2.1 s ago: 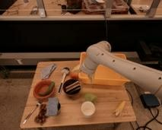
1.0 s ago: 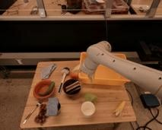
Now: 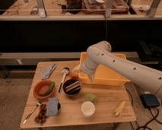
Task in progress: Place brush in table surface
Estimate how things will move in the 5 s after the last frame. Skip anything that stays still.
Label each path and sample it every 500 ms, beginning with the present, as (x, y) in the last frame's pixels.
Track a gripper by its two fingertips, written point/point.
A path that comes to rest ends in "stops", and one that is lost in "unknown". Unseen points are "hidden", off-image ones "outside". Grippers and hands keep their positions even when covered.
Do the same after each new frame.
robot's right gripper: (90, 80)/(73, 72) (90, 80)/(73, 72) (87, 75)/(70, 68) (73, 66)/(56, 61) (69, 64)/(52, 60) (68, 67)/(51, 65) (66, 71)/(50, 70) (67, 74)/(52, 73) (65, 75)/(53, 74) (66, 77)/(55, 76) (68, 77)/(57, 76)

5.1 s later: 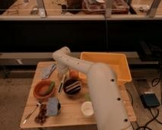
white brush with black grip: (64, 79) (64, 79) (64, 79) (63, 80) (62, 77) (62, 67) (63, 59) (62, 59) (59, 67) (60, 71) (61, 74)
robot's right gripper: (68, 77)/(57, 76) (67, 78)/(59, 77) (67, 78)/(59, 78) (63, 78)/(62, 78) (64, 74)/(63, 74) (64, 63)/(63, 63) (65, 53)/(64, 53) (63, 54)/(62, 54) (60, 63)/(59, 63) (60, 69)/(59, 68) (61, 71)/(60, 70)

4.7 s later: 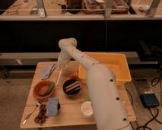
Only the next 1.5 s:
white brush with black grip: (61, 72) (61, 75) (62, 77) (64, 77)
robot's right gripper: (61, 68)/(61, 68) (62, 72)/(59, 72) (68, 75)/(57, 73) (69, 76)/(58, 73)

